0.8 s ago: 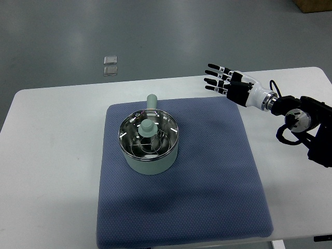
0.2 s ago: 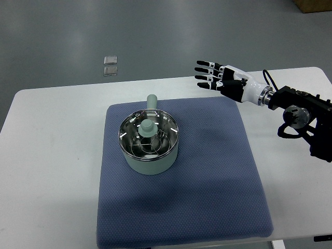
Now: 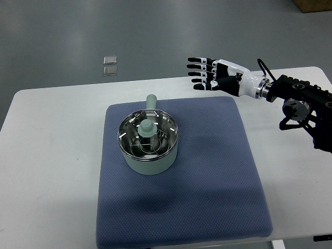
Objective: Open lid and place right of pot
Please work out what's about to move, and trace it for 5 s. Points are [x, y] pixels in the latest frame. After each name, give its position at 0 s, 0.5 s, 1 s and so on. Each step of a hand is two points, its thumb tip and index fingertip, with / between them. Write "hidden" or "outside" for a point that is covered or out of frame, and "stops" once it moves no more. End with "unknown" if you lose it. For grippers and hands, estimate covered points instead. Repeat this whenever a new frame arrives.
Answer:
glass lid with green knob: [148, 134] [148, 134] [148, 134] [148, 134] [148, 134] [148, 134] [148, 134] [149, 134] [148, 133] [147, 127] [156, 111]
black and white robot hand: [212, 84]/[188, 59] [182, 96]/[152, 64] [166, 116]/[129, 90] [167, 131]/[127, 113] [167, 133]/[130, 119] [163, 131]/[131, 121] [159, 129]/[132, 122] [155, 127]/[137, 125] [154, 126]/[138, 124] [153, 119]/[138, 117] [164, 102]/[149, 98]

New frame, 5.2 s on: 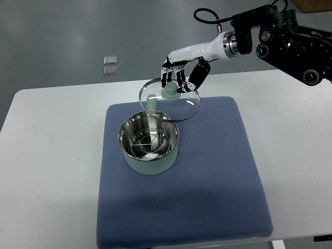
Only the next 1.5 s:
glass lid with green knob: [170, 100] [196, 106] [206, 122] [207, 131]
black and white robot hand: [178, 91]/[163, 87] [204, 98]/[190, 93] [213, 115]/[201, 110] [213, 123]/[193, 95]

